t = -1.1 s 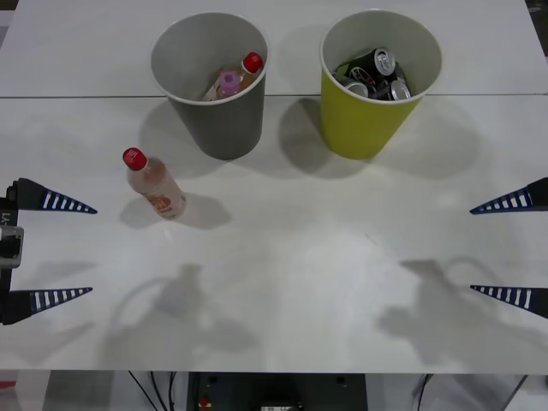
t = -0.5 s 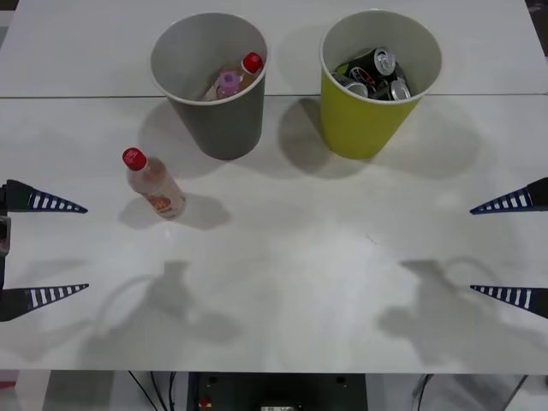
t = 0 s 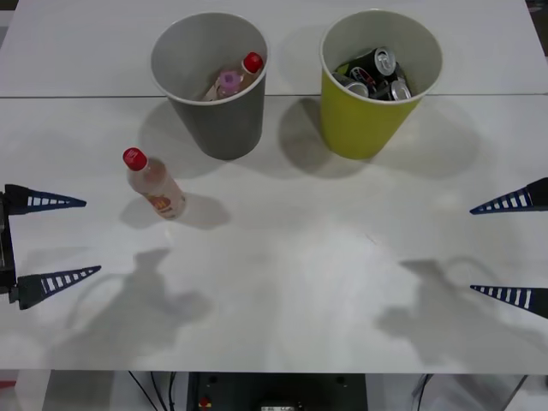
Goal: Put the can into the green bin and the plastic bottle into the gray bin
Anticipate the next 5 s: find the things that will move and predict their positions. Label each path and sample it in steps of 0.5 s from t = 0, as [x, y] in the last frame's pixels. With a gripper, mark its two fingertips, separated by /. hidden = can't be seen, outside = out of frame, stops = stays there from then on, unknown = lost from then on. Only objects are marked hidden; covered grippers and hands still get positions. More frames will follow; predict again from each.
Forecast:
clear plastic bottle with red cap: [157, 186] [157, 186] [157, 186] [157, 186] [157, 186] [156, 185] [155, 185] [144, 183] [111, 176] [78, 169] [42, 132]
robot's left gripper: [95, 270]/[82, 210] [110, 255]/[88, 204] [123, 241]/[94, 196] [141, 228]/[110, 188] [164, 212]/[132, 176] [180, 199]/[148, 165] [182, 195]/[155, 167] [172, 184]/[165, 177] [158, 182]/[152, 176] [115, 185]/[111, 178] [52, 163]/[49, 158]

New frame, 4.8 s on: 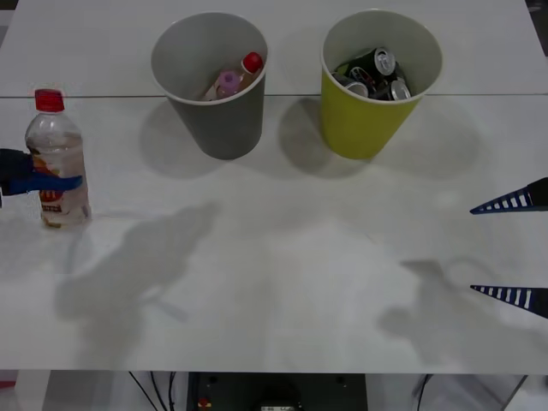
clear plastic bottle with red cap: [58, 164] [18, 83] [60, 36] [119, 4] [163, 4] [197, 7] [188, 47] [195, 59] [200, 58] stops
robot's left gripper: [81, 178]/[79, 173] [27, 112]/[21, 106] [67, 27]/[59, 19] outside outside outside [229, 17]/outside [183, 49]/[149, 7] [109, 106]/[82, 56] [77, 187]/[62, 124] [70, 250]/[69, 183]

